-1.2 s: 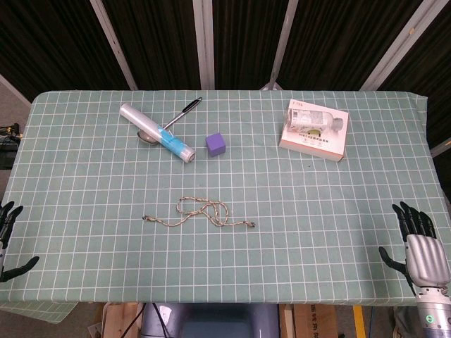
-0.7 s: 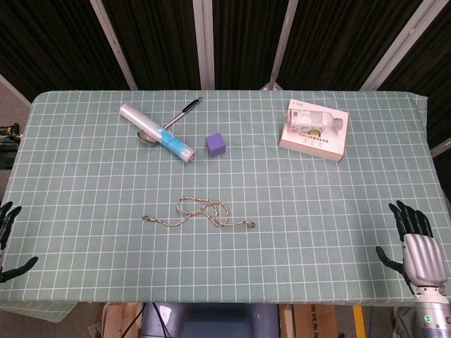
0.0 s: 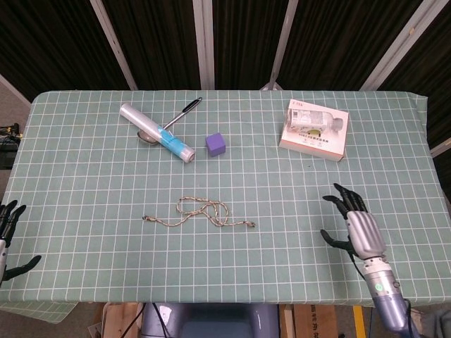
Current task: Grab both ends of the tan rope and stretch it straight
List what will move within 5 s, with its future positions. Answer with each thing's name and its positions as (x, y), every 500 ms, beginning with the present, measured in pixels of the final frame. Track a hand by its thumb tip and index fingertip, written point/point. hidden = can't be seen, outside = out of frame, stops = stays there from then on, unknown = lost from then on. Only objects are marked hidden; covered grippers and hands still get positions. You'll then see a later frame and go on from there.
tan braided rope: (202, 213) (202, 213) (202, 213) (202, 213) (202, 213) (202, 213) (202, 213) (204, 213) (206, 213) (209, 213) (213, 213)
left robot hand: (40, 256)/(25, 206) (42, 257)/(27, 206) (44, 257)/(30, 206) (45, 256)/(31, 205) (46, 255)/(31, 204) (46, 254)/(31, 204) (47, 254)/(34, 203) (66, 243)/(60, 202) (110, 226)/(113, 205) (146, 223)/(148, 213) (159, 222)/(161, 217)
right robot hand: (322, 230)/(323, 198) (274, 232)/(273, 212) (252, 230)/(251, 219) (249, 227)/(248, 221) (248, 226)/(248, 221) (248, 227)/(248, 223) (250, 227)/(251, 223) (255, 223)/(256, 219) (260, 220)/(262, 216) (265, 219)/(267, 215) (268, 218)/(269, 214)

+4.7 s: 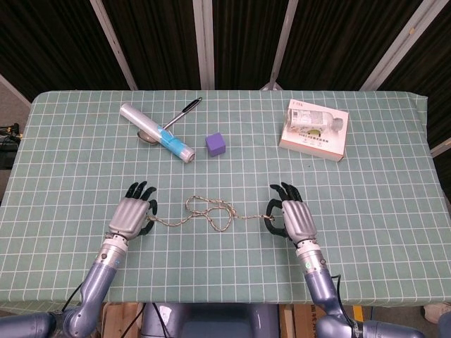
tan braided rope: (210, 213) (215, 213) (216, 213) (218, 213) (223, 201) (204, 213) (214, 215) (227, 213) (230, 218) stops
left robot hand: (152, 221)/(154, 214) (163, 223)/(166, 218) (166, 225)/(167, 220) (166, 224)/(166, 220) (135, 202)/(135, 198) (81, 203)/(82, 199) (85, 211)/(85, 207) (97, 216)/(97, 213) (90, 227)/(87, 196) (76, 237)/(68, 188) (61, 242)/(49, 192)
right robot hand: (266, 219)/(268, 215) (269, 217)/(271, 213) (270, 217)/(272, 213) (272, 216)/(274, 213) (309, 205)/(311, 201) (339, 213)/(342, 209) (352, 214)/(355, 211) (357, 215)/(359, 212) (360, 220)/(369, 197) (364, 225)/(376, 187) (368, 227)/(378, 186)

